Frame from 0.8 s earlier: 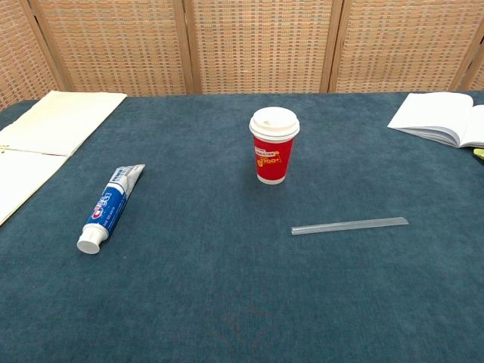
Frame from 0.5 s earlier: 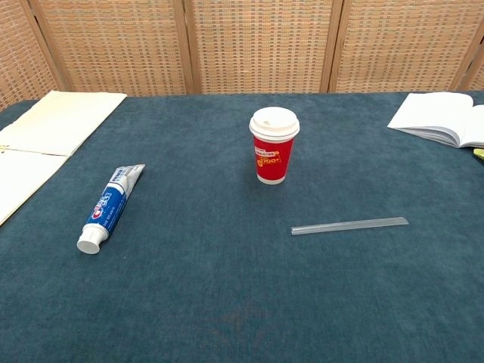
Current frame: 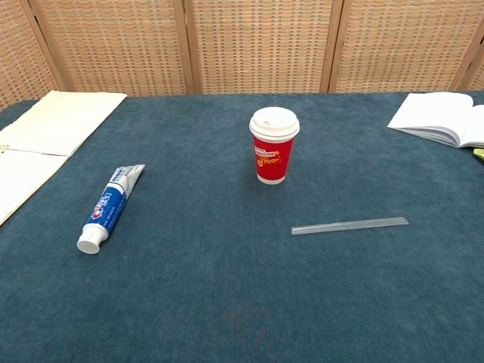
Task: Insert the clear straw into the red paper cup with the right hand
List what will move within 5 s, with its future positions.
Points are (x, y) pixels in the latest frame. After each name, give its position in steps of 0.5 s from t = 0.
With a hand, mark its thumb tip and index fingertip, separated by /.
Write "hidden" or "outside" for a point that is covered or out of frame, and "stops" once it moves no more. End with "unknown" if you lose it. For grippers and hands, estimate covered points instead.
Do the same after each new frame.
clear plastic straw: (349, 225) (349, 225) (349, 225) (349, 225) (349, 225) (350, 226) (353, 221) (390, 114) (397, 26) (368, 3) (335, 21)
robot hand: outside (456, 185)/(436, 135) (400, 199)/(386, 159) (349, 217)/(342, 190) (337, 228)/(334, 208) (334, 235)/(333, 220) (334, 228)/(336, 217) (373, 113)/(377, 105) outside outside outside

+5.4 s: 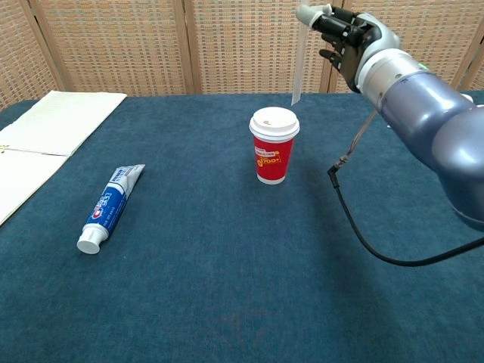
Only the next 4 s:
clear plastic straw: (301, 41) (288, 49) (288, 52) (284, 57) (281, 60) (279, 63) (274, 70) (261, 95) (269, 133)
robot hand: (298, 11)/(302, 9) (283, 21)/(288, 19) (282, 24)/(288, 22) (279, 30)/(284, 28) (276, 34)/(281, 33) (274, 39)/(279, 37) (272, 44)/(278, 41) (271, 46)/(277, 39) (279, 33)/(283, 25)

